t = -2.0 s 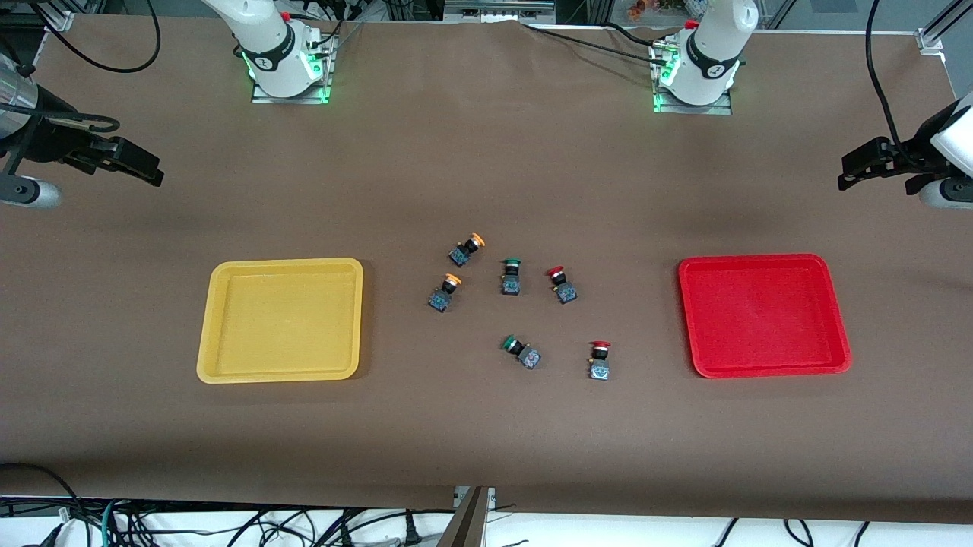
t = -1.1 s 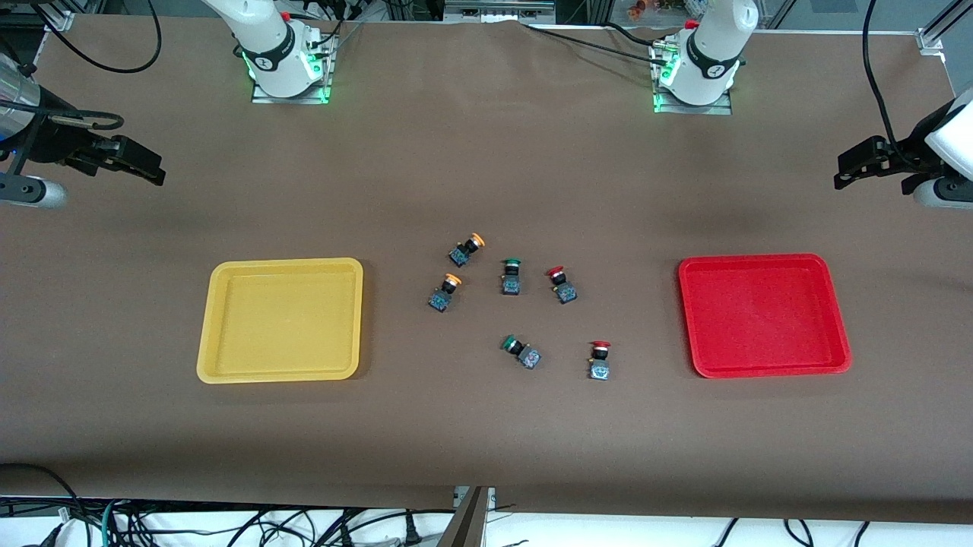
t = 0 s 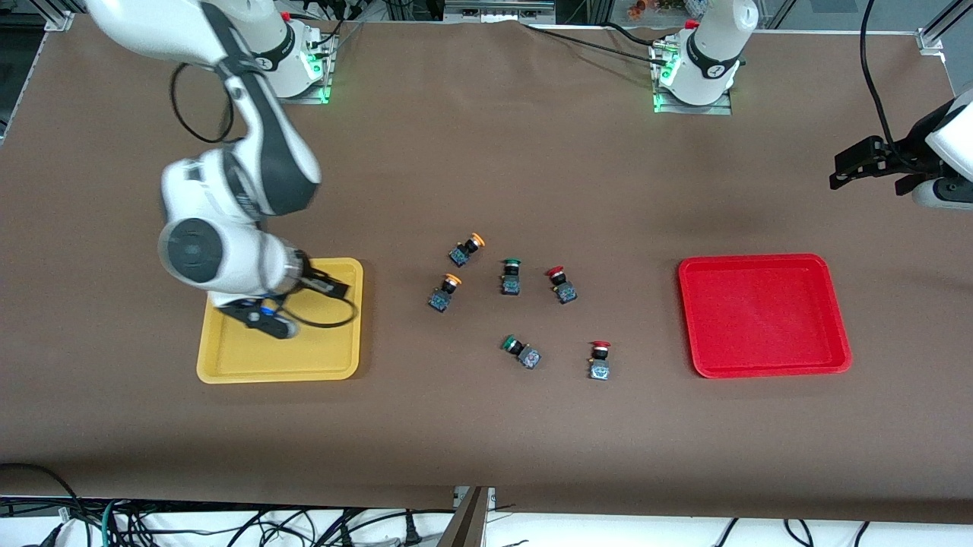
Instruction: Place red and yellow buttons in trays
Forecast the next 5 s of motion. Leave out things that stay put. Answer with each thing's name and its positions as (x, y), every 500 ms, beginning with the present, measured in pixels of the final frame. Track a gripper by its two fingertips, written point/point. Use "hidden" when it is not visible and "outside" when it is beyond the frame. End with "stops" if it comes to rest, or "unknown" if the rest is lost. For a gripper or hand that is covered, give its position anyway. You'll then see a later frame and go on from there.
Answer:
yellow-capped button: (444, 292) (444, 292) (444, 292) (434, 295) (358, 299) (273, 302) (253, 303) stops
robot's left gripper: (834, 183)/(894, 188) (834, 183)/(894, 188) (834, 183)/(894, 188) (834, 183)/(894, 188) (834, 182)/(894, 187) (834, 181)/(894, 186) (834, 181)/(894, 186) (834, 181)/(894, 186) (834, 181)/(894, 186) (833, 181)/(894, 186) (769, 224)/(825, 233)
robot's right gripper: (299, 269)/(341, 288) (402, 282)/(435, 307) (428, 287)/(458, 310) (434, 303)/(449, 312) (343, 311)/(361, 318) (241, 312)/(259, 315) (246, 312)/(263, 315) (222, 306)/(262, 313) (293, 286)/(331, 303) (394, 267)/(428, 291) (442, 251)/(473, 275)

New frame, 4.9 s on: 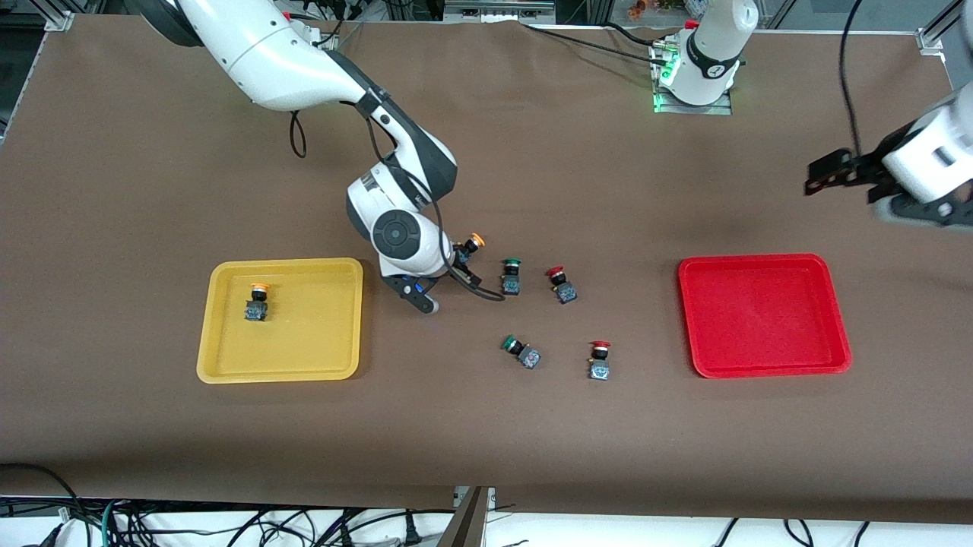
yellow-capped button: (465, 249) (460, 251) (437, 261) (407, 274) (366, 291) (324, 308) (307, 315) stops
red-capped button: (599, 360) (599, 360) hidden hidden hidden hidden (719, 319) stops
red-capped button: (562, 284) (562, 284) (562, 284) (562, 284) (562, 284) (562, 284) (562, 284) hidden hidden hidden (769, 311)
robot's left gripper: (804, 193)/(862, 200) (675, 326)/(722, 334) (596, 356)/(638, 361) (593, 366)/(620, 371) (648, 364)/(667, 367) (714, 327)/(732, 333) (657, 322)/(698, 332) (556, 297)/(596, 292) (548, 293)/(572, 290) (630, 291)/(649, 292) (757, 309)/(774, 317)
robot's right gripper: (438, 255)/(470, 278) (446, 240)/(477, 263) (452, 253)/(466, 264) (363, 285)/(379, 294) (288, 310)/(305, 316) (275, 319)/(309, 329) (176, 285)/(226, 288) (100, 226)/(160, 227) (64, 169)/(131, 172) (48, 144)/(117, 146) (53, 147)/(119, 149)

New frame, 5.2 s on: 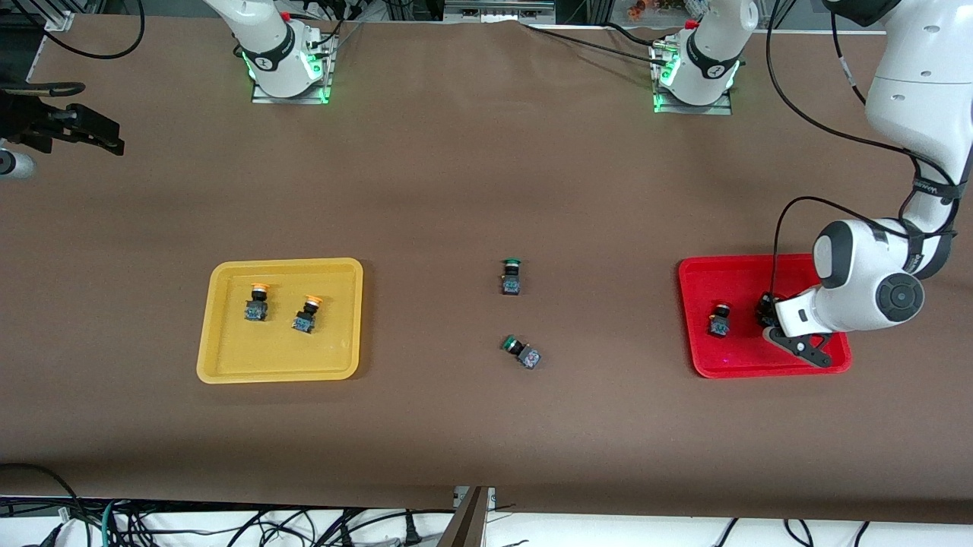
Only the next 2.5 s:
robot's left gripper: (758, 314)/(775, 323) (743, 278)/(793, 293) (814, 201)/(884, 206) (820, 216)/(884, 218) stops

